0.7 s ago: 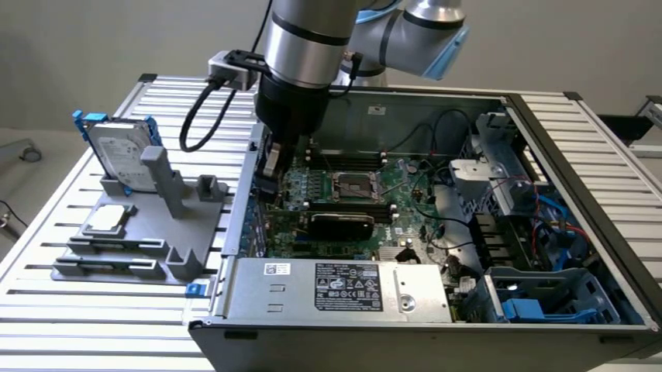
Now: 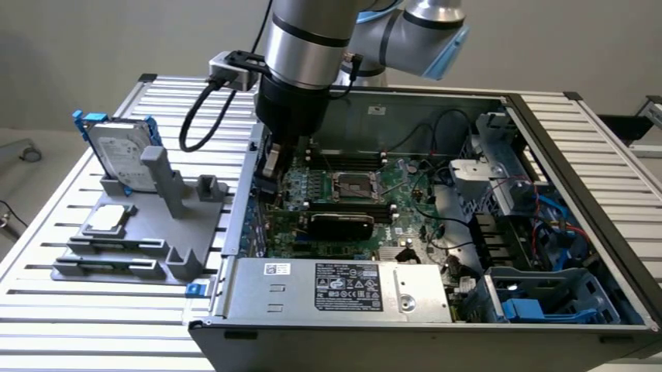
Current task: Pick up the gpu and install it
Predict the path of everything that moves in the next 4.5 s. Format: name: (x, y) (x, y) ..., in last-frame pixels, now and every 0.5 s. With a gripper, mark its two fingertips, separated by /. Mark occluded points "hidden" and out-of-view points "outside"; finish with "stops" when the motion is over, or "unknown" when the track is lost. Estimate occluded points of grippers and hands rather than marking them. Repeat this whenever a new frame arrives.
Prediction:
gripper: (268, 200)/(268, 200) (268, 200)/(268, 200) (270, 197)/(270, 198) (277, 197)/(277, 197) (286, 197)/(286, 197) (296, 197)/(296, 197) (306, 198)/(306, 198) (314, 198)/(314, 198) stops

